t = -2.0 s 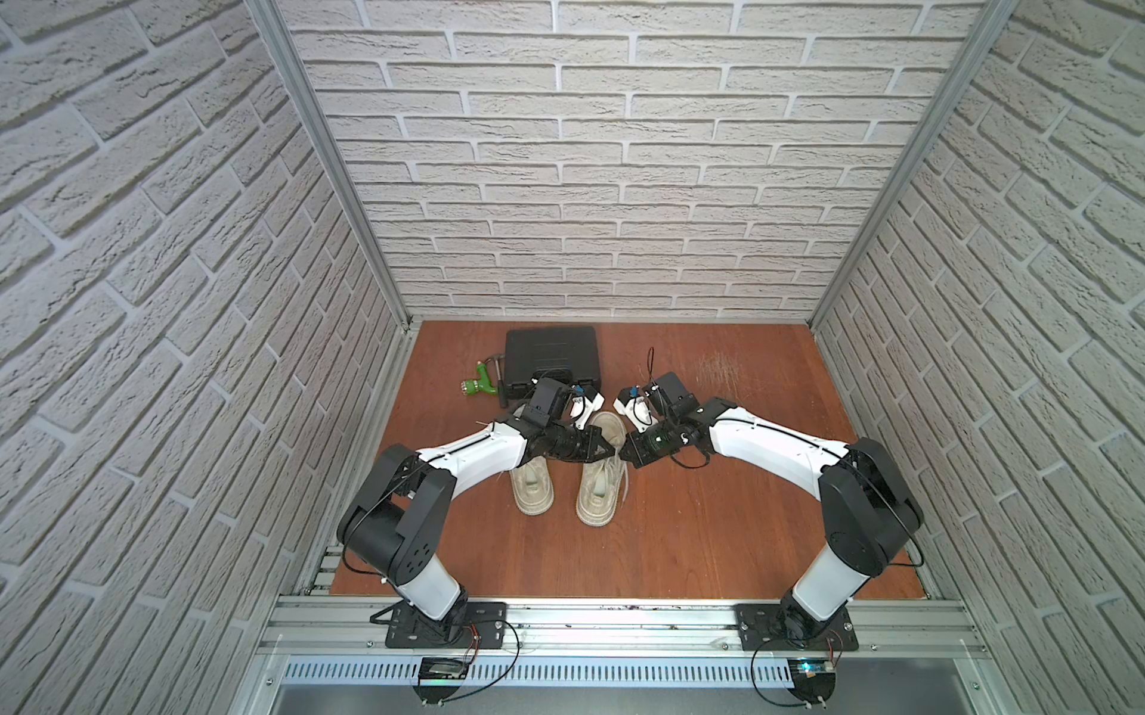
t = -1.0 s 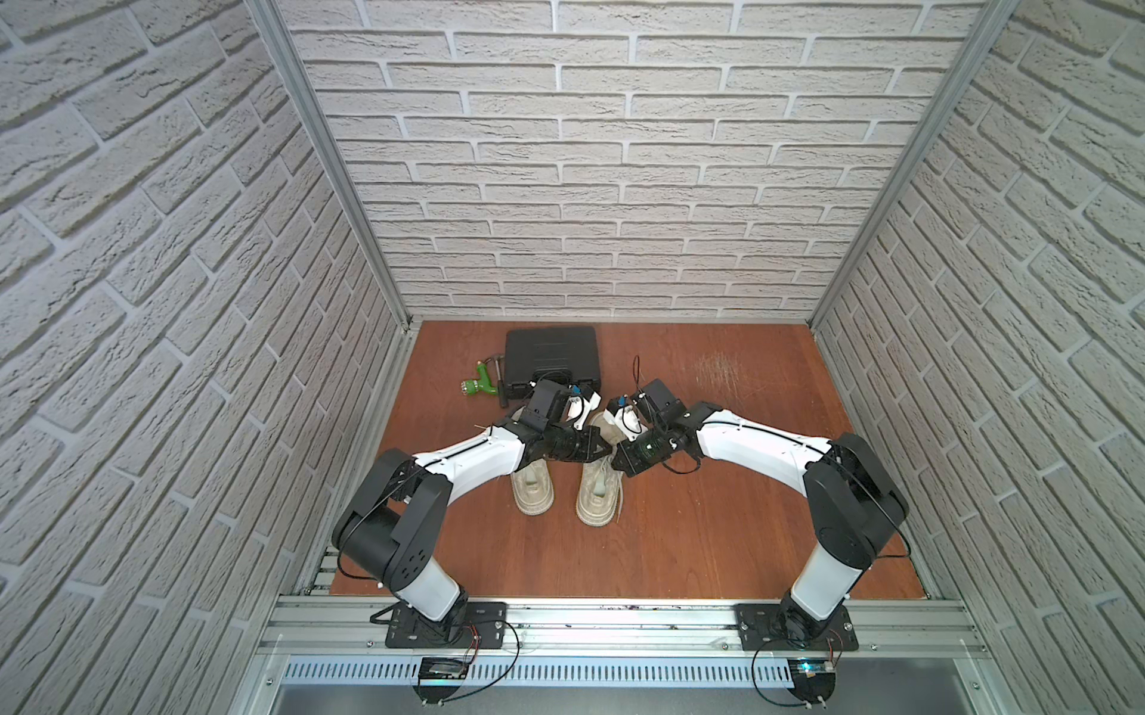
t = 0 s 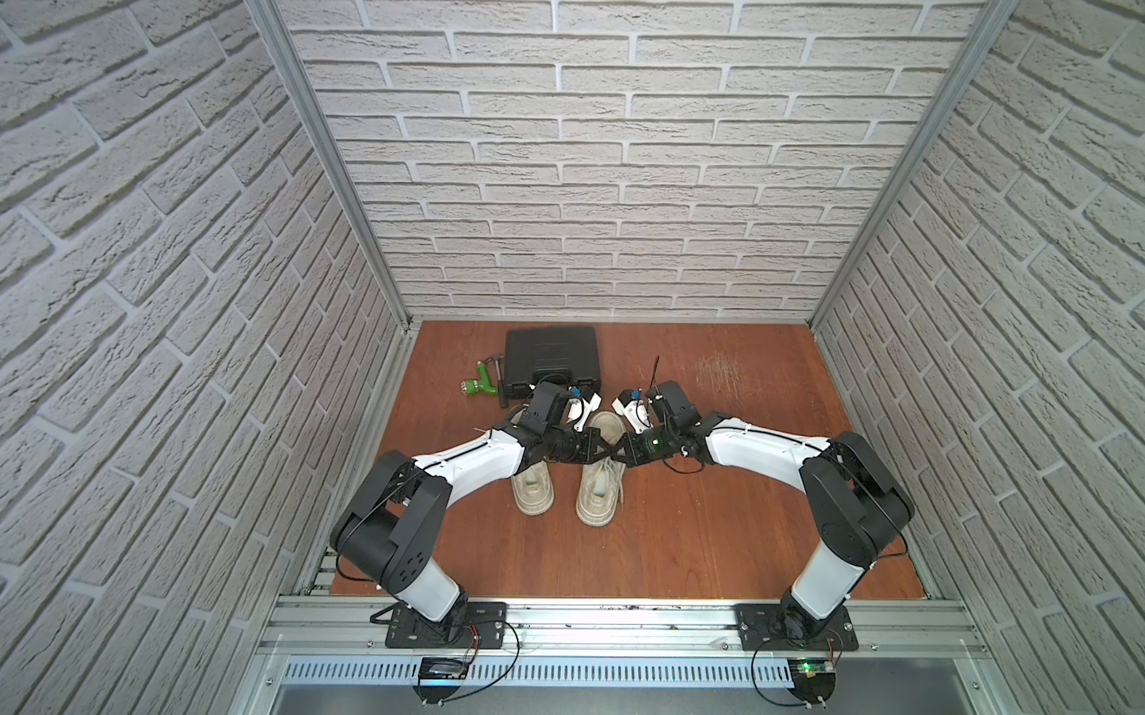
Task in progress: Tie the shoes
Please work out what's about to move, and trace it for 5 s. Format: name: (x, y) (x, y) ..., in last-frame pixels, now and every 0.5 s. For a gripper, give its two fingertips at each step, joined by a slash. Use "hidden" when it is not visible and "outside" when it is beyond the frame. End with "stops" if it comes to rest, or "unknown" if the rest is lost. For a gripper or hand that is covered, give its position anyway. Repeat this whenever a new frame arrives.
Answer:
robot's left gripper: (612, 452)/(613, 452) (603, 448)/(612, 449) (590, 444)/(593, 444) (601, 452)/(604, 452) (605, 447)/(607, 447) stops

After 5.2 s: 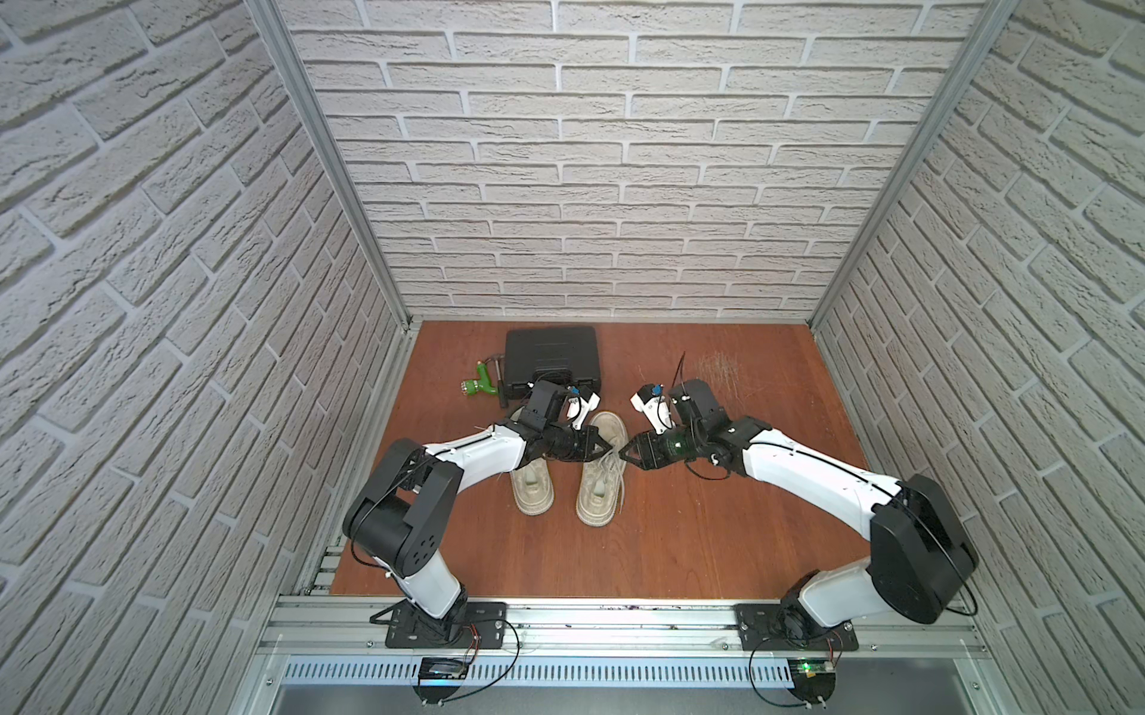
beige lace-up shoe: (601, 468) (601, 468) (601, 468) (601, 468) (601, 468) (607, 468) (621, 468) stops
robot's left gripper: (611, 451)/(612, 451) (611, 451)/(612, 451) (609, 450)/(610, 450) (590, 450)/(590, 450) (576, 448)/(577, 448) (568, 446)/(569, 446) (559, 444)/(560, 444) (556, 444)/(566, 443) (504, 410)/(539, 407) (419, 436)/(459, 415) (399, 442)/(442, 423)
robot's right gripper: (620, 456)/(633, 452) (599, 484)/(614, 475) (605, 476)/(606, 476) (630, 460)/(630, 460) (657, 462)/(657, 462) (664, 462)/(664, 462) (682, 465)/(683, 465) (667, 475)/(681, 469) (682, 426)/(712, 422) (734, 436)/(776, 446) (731, 405)/(774, 407)

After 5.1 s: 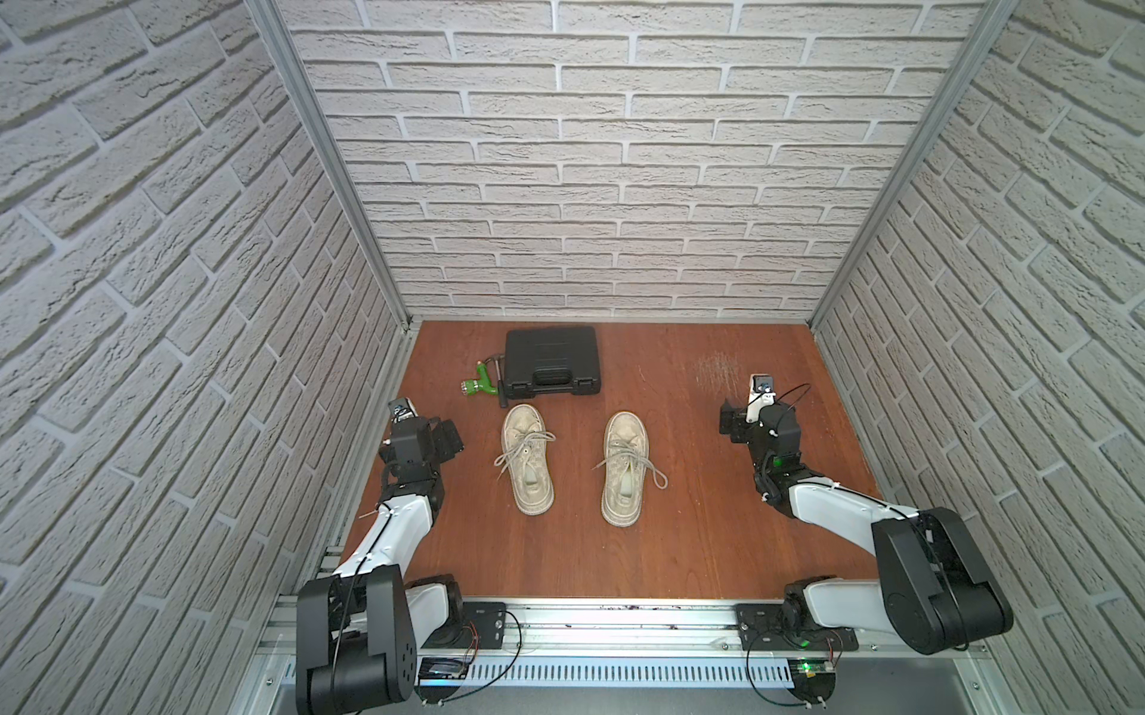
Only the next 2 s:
robot's left gripper: (400, 443)/(443, 425) (400, 442)/(444, 426) (418, 434)/(462, 426) (434, 417)/(476, 416) (435, 415)/(477, 415)

